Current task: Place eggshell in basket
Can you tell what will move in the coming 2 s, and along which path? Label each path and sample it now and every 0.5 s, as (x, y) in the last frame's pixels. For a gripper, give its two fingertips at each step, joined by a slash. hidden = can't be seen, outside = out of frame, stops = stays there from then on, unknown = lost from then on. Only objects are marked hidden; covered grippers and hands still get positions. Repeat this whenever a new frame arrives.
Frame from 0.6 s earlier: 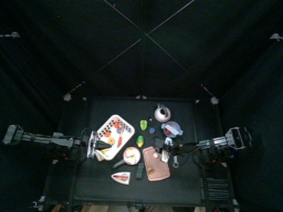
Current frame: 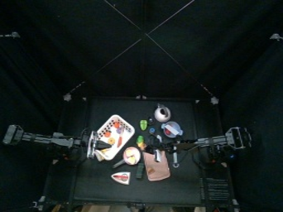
brown eggshell: (143, 146) (127, 136) (126, 135) (125, 133) (124, 132)
robot's right gripper: (142, 150)/(142, 149) (127, 138)/(127, 137) (124, 138)/(126, 133) (124, 138)/(125, 131) (124, 138)/(127, 130)

